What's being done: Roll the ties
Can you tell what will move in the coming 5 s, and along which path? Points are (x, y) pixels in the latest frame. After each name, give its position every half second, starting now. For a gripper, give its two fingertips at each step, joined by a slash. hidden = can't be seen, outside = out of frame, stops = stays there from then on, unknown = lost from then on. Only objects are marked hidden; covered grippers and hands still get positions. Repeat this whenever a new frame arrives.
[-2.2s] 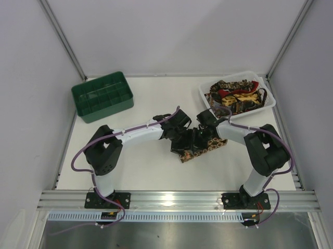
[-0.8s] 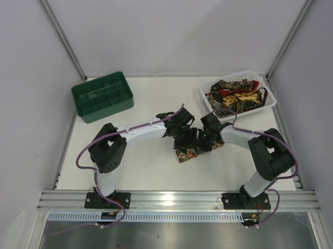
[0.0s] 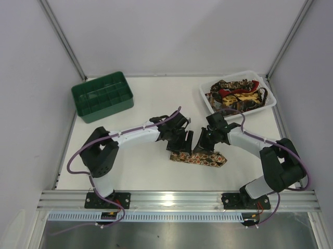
brown floral patterned tie: (198, 158) (198, 157) (198, 157) (199, 158) (201, 154) (200, 153) (197, 151) (195, 149) (193, 147) (191, 145) (190, 144)
robot's left gripper: (179, 153)/(191, 155) (171, 143)/(183, 145) (161, 155)/(172, 152) (170, 153)/(180, 151) (178, 156)/(182, 155) (181, 152)/(184, 151) (186, 151)/(192, 152) (188, 150)/(195, 150) (190, 148)/(197, 148) (188, 146)/(199, 147) (183, 124)/(190, 124)
robot's right gripper: (194, 151)/(194, 151) (181, 146)/(184, 147) (182, 152)/(184, 153) (187, 155)/(189, 155) (187, 154)/(189, 154) (187, 152)/(188, 153) (188, 152)/(190, 153) (194, 149)/(195, 150) (199, 144)/(200, 144) (199, 143)/(200, 144) (197, 146)/(198, 146)

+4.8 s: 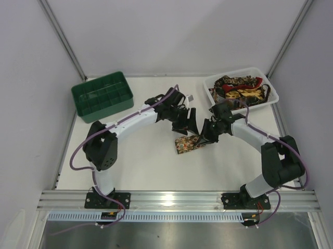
brown floral patterned tie: (190, 144) (189, 143) (186, 143) (186, 142) (186, 140) (185, 141) (183, 144) (183, 148) stops
robot's left gripper: (187, 134)/(198, 134) (183, 126)/(183, 126) (181, 133)/(181, 133) (179, 141)/(179, 141) (168, 131)/(171, 131) (157, 138)/(166, 137) (159, 146)/(169, 143) (156, 147)/(165, 143) (155, 156)/(164, 151) stops
robot's right gripper: (197, 143)/(198, 143) (193, 158)/(193, 158) (185, 153)/(185, 153) (183, 149)/(183, 149) (197, 141)/(197, 141) (195, 126)/(195, 126) (193, 135)/(193, 135) (193, 144)/(193, 144) (181, 136)/(187, 136) (175, 142)/(180, 142) (177, 144)/(184, 144)

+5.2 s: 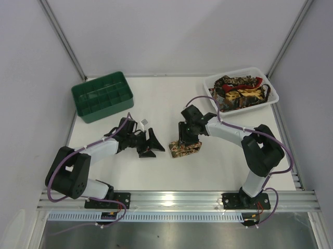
brown floral patterned tie: (185, 148) (188, 147) (191, 147) (193, 147) (194, 147) (196, 147) (194, 144) (173, 125) (136, 86) (124, 89) (113, 93)
robot's left gripper: (156, 155)/(164, 150) (164, 154)/(173, 147) (173, 151)/(182, 144) (178, 151)/(188, 145) (181, 152)/(190, 146) (186, 150)/(194, 145) (189, 145)/(193, 144) (171, 130)/(175, 130) (136, 87)/(139, 85) (121, 89)/(123, 86) (110, 94)/(112, 91)
robot's right gripper: (180, 145)/(186, 145) (184, 144)/(189, 145) (189, 144)/(190, 144) (193, 144)/(194, 144) (194, 144)/(195, 145) (195, 144)/(195, 144) (194, 141)/(201, 144) (192, 125)/(202, 128) (191, 138)/(202, 141) (192, 142)/(203, 145) (192, 144)/(202, 146)

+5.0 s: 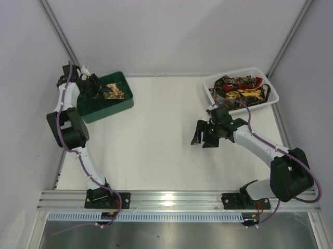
brown floral patterned tie: (113, 92) (111, 97) (114, 95) (116, 95) (119, 95) (130, 85) (127, 89) (123, 92) (119, 94) (118, 95) (118, 97)
robot's left gripper: (110, 94)/(112, 91) (107, 101)/(109, 98) (111, 98)/(114, 96) (112, 101)/(116, 98) (118, 99)/(121, 96) (127, 85)/(129, 82) (124, 87)/(125, 83) (119, 95)/(120, 91) (113, 100)/(115, 96) (113, 99)/(115, 96) (116, 102)/(120, 99)
robot's right gripper: (192, 144)/(202, 146) (191, 144)/(202, 146) (191, 147)/(202, 150) (191, 147)/(201, 150) (192, 148)/(202, 150) (190, 148)/(200, 150) stops

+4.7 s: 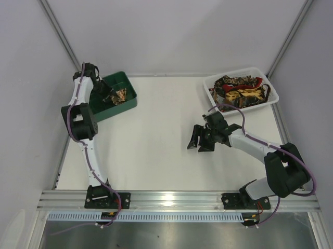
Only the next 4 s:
brown floral patterned tie: (118, 96) (118, 98) (115, 100) (114, 100) stops
robot's left gripper: (116, 102)/(119, 98) (116, 104)/(119, 101) (116, 108)/(119, 105) (113, 109)/(120, 104) (110, 106)/(119, 100) (109, 104)/(118, 97) (108, 99)/(112, 96) (113, 100)/(113, 100) (112, 97)/(112, 97)
robot's right gripper: (188, 148)/(198, 150) (188, 150)/(198, 153) (189, 153)/(199, 156) (189, 153)/(199, 156) (189, 153)/(198, 157) (188, 154)/(198, 157) (187, 151)/(197, 154) (189, 148)/(199, 151) (191, 148)/(201, 151)

